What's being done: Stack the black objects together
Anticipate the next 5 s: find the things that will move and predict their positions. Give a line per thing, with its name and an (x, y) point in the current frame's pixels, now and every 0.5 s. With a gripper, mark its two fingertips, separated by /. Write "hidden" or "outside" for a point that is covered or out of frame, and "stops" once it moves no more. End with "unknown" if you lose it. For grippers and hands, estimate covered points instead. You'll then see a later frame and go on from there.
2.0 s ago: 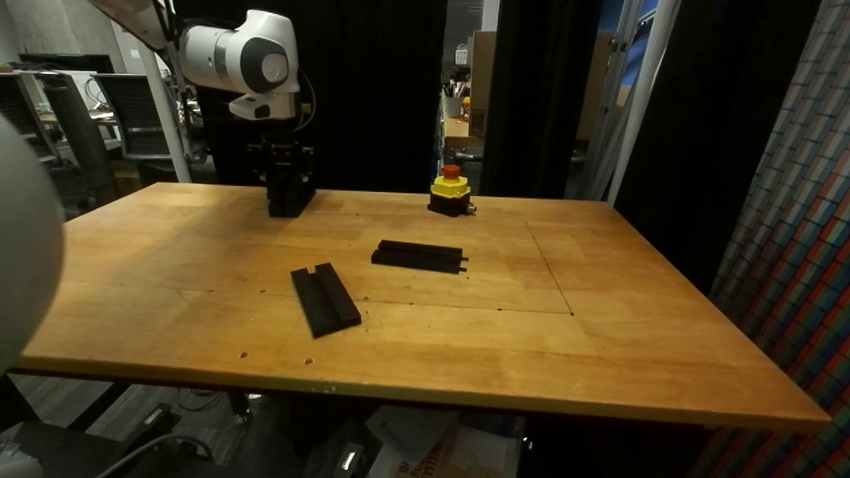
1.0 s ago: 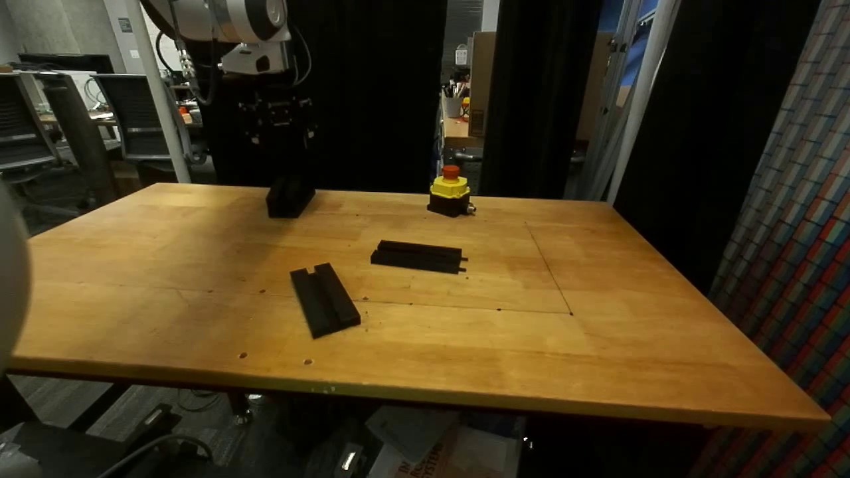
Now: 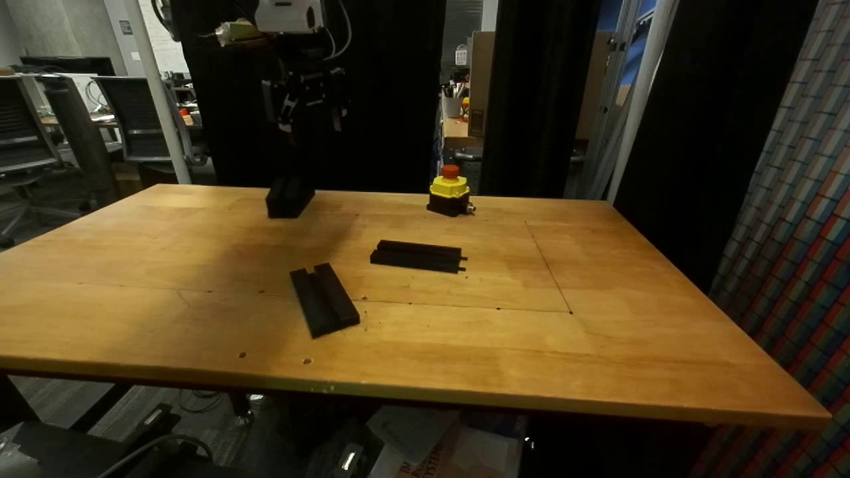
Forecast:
black grooved block with pegs: (418, 256) (418, 256) (418, 256) (418, 256) (418, 256) (418, 256) (414, 253) (401, 246) (355, 205) (295, 158) (268, 149)
gripper: (299, 145)/(340, 131) (342, 182)/(374, 165) (384, 216)/(407, 194) (394, 250)/(412, 226) (407, 258)/(420, 234) (414, 263)/(424, 239) (412, 269)/(421, 247) (408, 263)/(415, 247) (351, 218)/(366, 207) (284, 155)/(307, 150) (258, 150)/(284, 147)

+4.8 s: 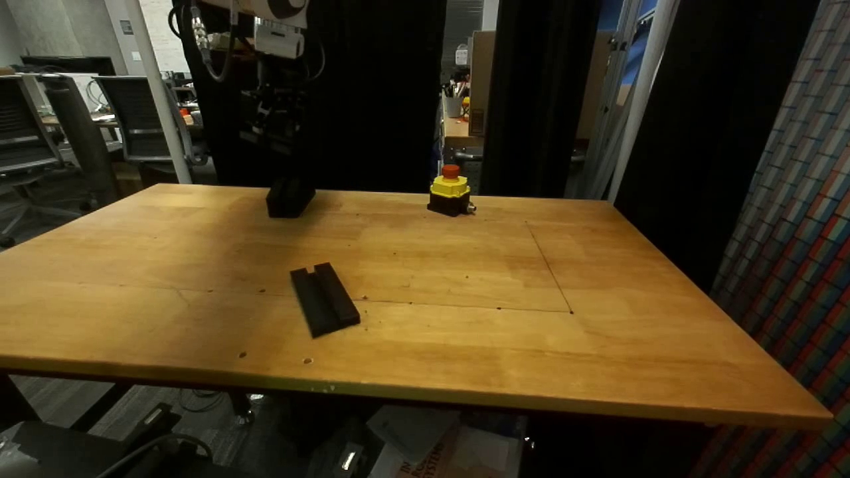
black grooved block with pegs: (271, 146) (263, 154) (263, 164) (275, 176) (274, 179) (274, 174) (284, 176) (289, 175) (281, 176) (283, 181) (289, 183)
gripper: (265, 147)/(290, 143) (250, 156)/(278, 155) (254, 163)/(283, 162) (265, 171)/(293, 169) (262, 174)/(290, 171) (263, 172)/(292, 169) (277, 177)/(305, 174) (280, 174)/(307, 171) (267, 175)/(295, 173) (272, 181)/(299, 179) (280, 184)/(307, 182)

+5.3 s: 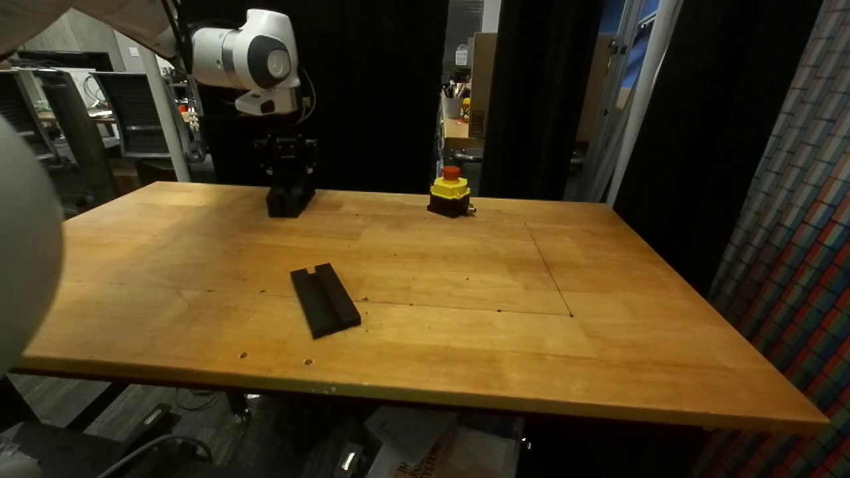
gripper: (280, 184)/(307, 182) (274, 175)/(312, 173) (278, 139)/(316, 135) (277, 127)/(318, 118) (265, 142)/(302, 127) (220, 180)/(270, 161) (186, 234)/(251, 214) (223, 268)/(285, 248) (256, 282)/(316, 263) (268, 293)/(326, 274) (284, 296)/(341, 277)

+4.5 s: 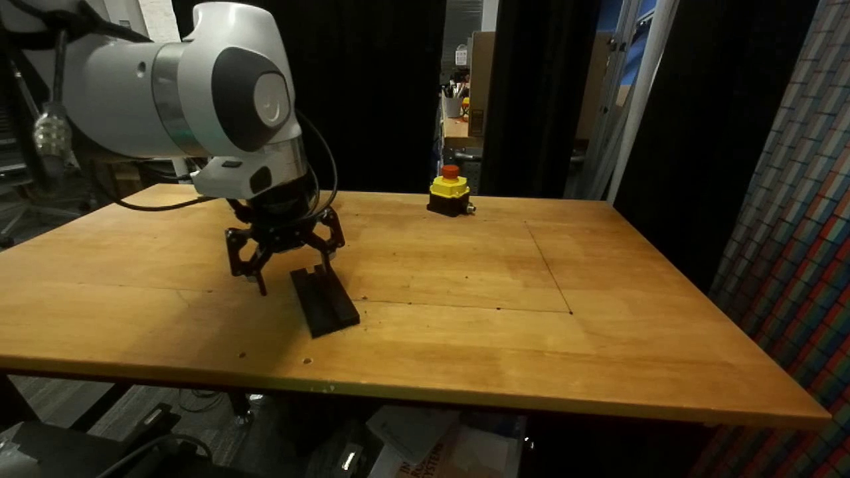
black grooved block with notch: (324, 299) (327, 298) (329, 298) (322, 287) (298, 256) (267, 216) (251, 177) (264, 164) (275, 164) stops
gripper: (267, 292)/(326, 273) (283, 296)/(340, 277) (296, 301)/(352, 283) (308, 303)/(349, 290) (291, 276)/(332, 264) (240, 224)/(281, 214) (225, 178)/(265, 171) (249, 164)/(283, 158) (267, 159)/(297, 154) (279, 163)/(307, 158) (265, 162)/(294, 160)

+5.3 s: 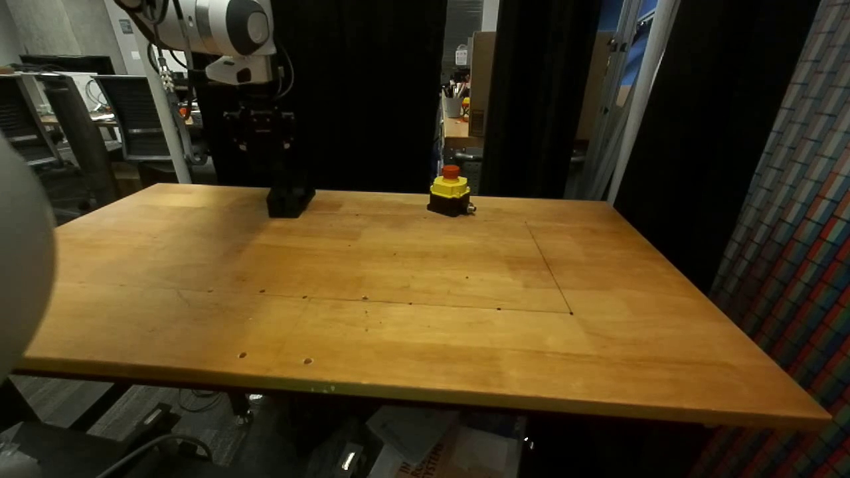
black grooved block with notch: (268, 161) (279, 170) (292, 169) (291, 164) (289, 173) (281, 177) (279, 174) (277, 173) (279, 174) stops
gripper: (253, 160)/(283, 158) (268, 171)/(297, 168) (282, 172)/(311, 169) (280, 166)/(309, 162) (276, 171)/(304, 169) (260, 175)/(288, 175) (263, 174)/(291, 173) (261, 173)/(290, 173) (264, 174)/(293, 174) stops

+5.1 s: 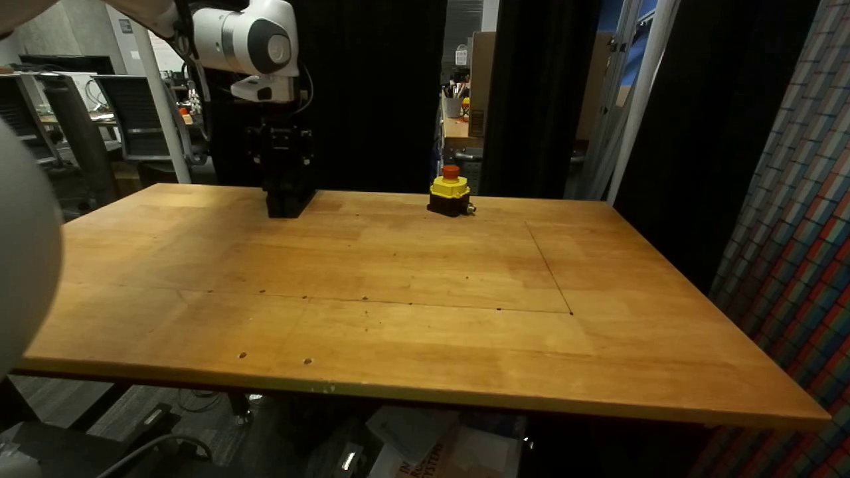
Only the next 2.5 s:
gripper: (267, 174)/(303, 174) (274, 158)/(312, 155) (246, 105)/(286, 96) (203, 66)/(243, 55) outside outside

